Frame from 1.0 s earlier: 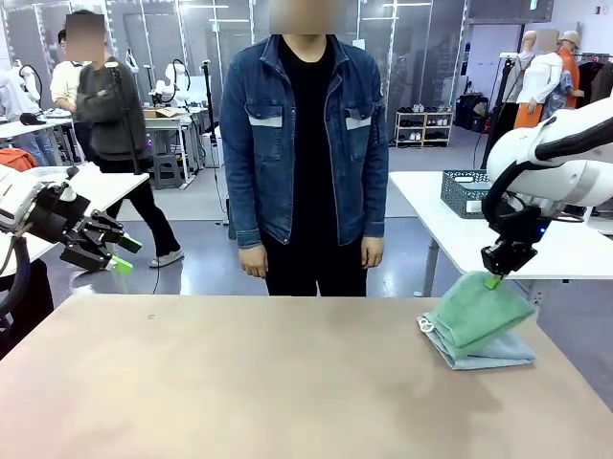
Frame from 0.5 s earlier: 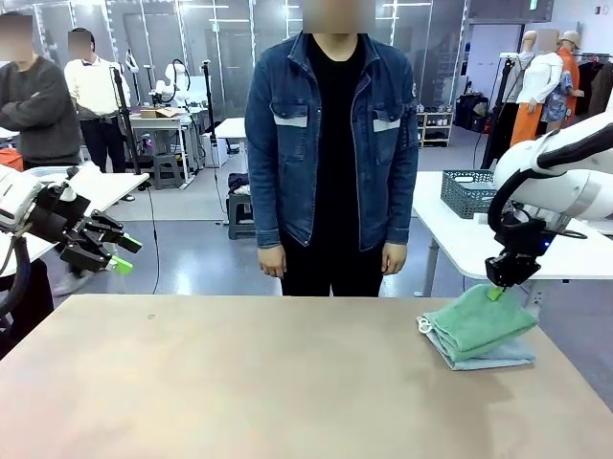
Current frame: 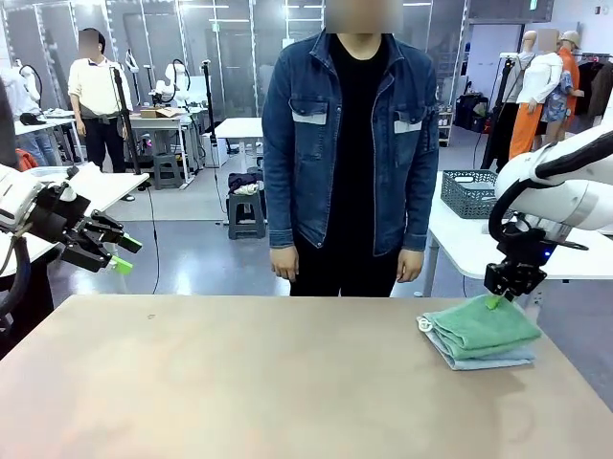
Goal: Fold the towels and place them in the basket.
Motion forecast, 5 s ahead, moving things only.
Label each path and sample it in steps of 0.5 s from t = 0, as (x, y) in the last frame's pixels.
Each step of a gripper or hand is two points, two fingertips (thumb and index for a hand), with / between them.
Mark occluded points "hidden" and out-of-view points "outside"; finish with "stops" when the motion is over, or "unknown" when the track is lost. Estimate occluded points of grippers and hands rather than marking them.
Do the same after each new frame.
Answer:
green towel: (482, 328) (485, 330) (488, 332) (488, 332) (488, 332) (488, 332) (481, 325) (473, 311) (470, 231) (490, 163) (486, 175)
light blue towel: (477, 342) (477, 342) (477, 342) (477, 342) (477, 342) (477, 342) (476, 340) (473, 324) (466, 237) (486, 174) hidden
hand on the left: (297, 274)/(292, 281) (299, 275)/(294, 282) (301, 275)/(297, 283) (304, 275)/(300, 282) (318, 277)/(313, 284) (317, 276)/(311, 284) (294, 282)/(289, 290) (276, 293)/(270, 300) (301, 296)/(298, 303) (351, 291)/(360, 296) (371, 282)/(380, 286)
hand on the right: (397, 277)/(402, 282) (400, 278)/(404, 283) (402, 279)/(407, 283) (404, 280)/(409, 284) (412, 283)/(418, 286) (434, 282)/(440, 288) (466, 298)/(485, 299) (474, 302)/(504, 301) (467, 215)/(482, 215) (483, 146)/(474, 153) outside
robot's right gripper: (510, 308)/(489, 306) (526, 288)/(492, 286) (552, 229)/(507, 228) (596, 137)/(537, 141) outside/(553, 125) stops

